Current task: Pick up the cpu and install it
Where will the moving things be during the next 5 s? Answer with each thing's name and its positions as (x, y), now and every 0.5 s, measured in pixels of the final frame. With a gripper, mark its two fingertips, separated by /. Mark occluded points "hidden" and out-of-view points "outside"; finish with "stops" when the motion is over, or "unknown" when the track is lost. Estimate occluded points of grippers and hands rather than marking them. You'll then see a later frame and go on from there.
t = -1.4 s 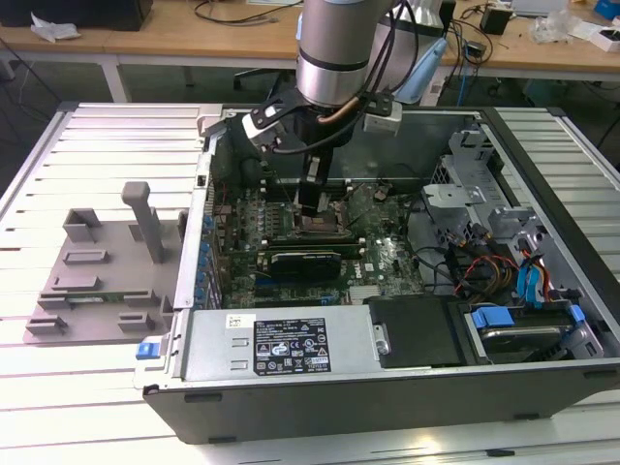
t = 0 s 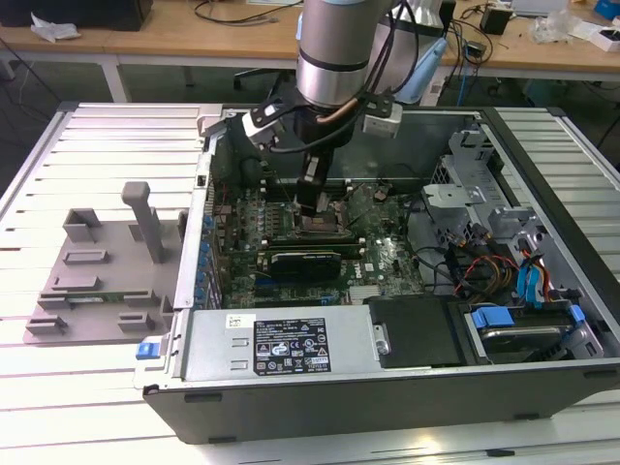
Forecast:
gripper: (308, 215)/(315, 196) (310, 216)/(313, 196) (312, 217)/(312, 196) (314, 218)/(311, 197) (314, 218)/(311, 197) (316, 219)/(313, 198) (318, 222)/(314, 201) (319, 224)/(315, 203) (319, 225)/(316, 204) (320, 228)/(317, 207) (322, 230)/(318, 209)

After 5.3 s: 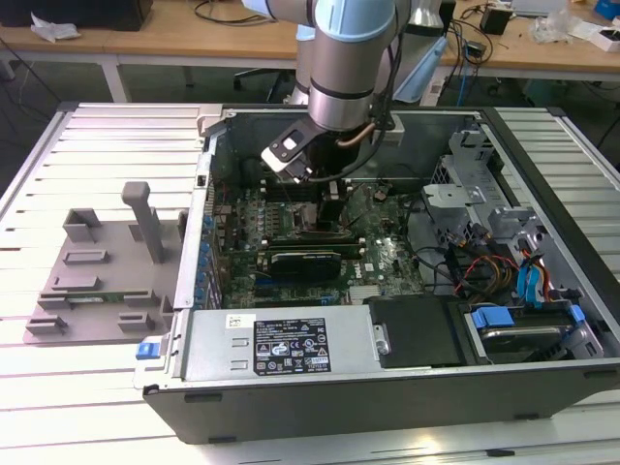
gripper: (321, 228)/(318, 208) (321, 231)/(317, 211) (321, 230)/(317, 210) (320, 231)/(317, 211) (320, 232)/(316, 212) (320, 233)/(316, 210) (320, 232)/(316, 209) (321, 232)/(316, 209) (321, 230)/(316, 207) (322, 224)/(317, 201) (321, 211)/(319, 202)

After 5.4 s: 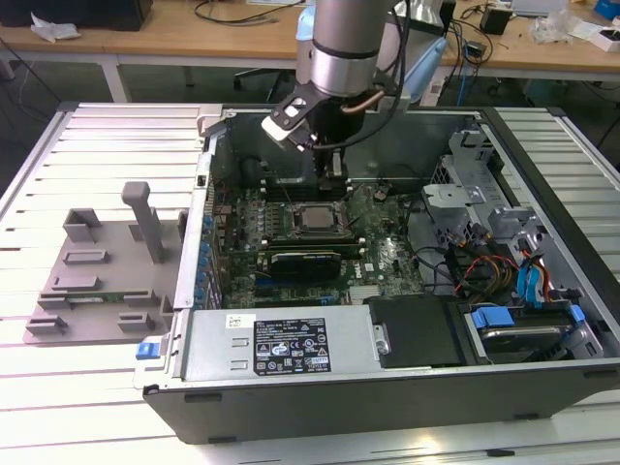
gripper: (321, 198)/(321, 197) (323, 186)/(323, 186) (324, 178)/(324, 177) (324, 177)/(324, 177) (324, 177)/(324, 176) (335, 176)/(335, 176) (356, 176)/(356, 176) (371, 178)/(371, 178) (380, 184)/(380, 184) (381, 192)/(381, 192) (380, 197)/(380, 197)

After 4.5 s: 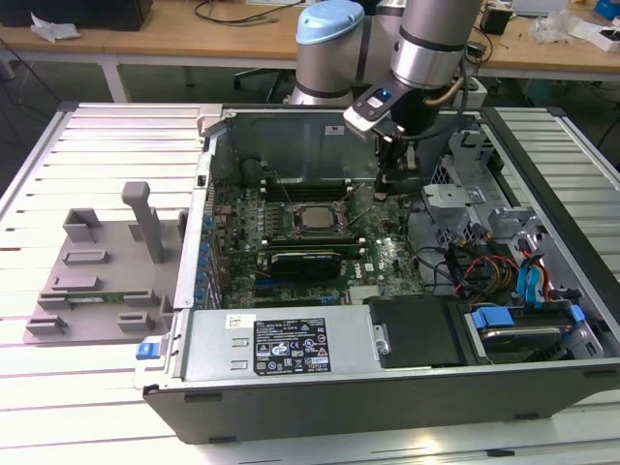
metal CPU socket retention frame: (356, 204) (356, 204) (353, 206) (344, 208) (336, 211) (327, 214) (319, 217) stops
gripper: (381, 192)/(381, 192) (380, 197)/(380, 197) (376, 199)/(376, 199) (364, 199)/(364, 199) (354, 199)/(354, 199) (351, 199)/(350, 199) (346, 200)/(346, 200) (338, 204)/(338, 203) (324, 210)/(324, 209) (309, 215)/(309, 215) (302, 218)/(302, 217)

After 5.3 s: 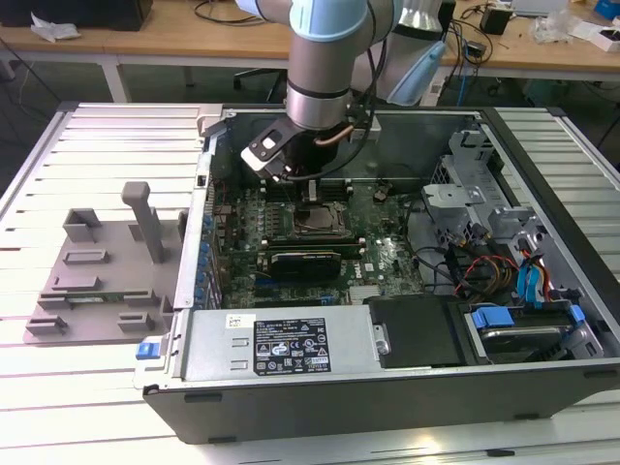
gripper: (301, 218)/(301, 218) (305, 218)/(305, 218) (318, 216)/(318, 216) (321, 208)/(321, 208) (322, 192)/(322, 192) stops

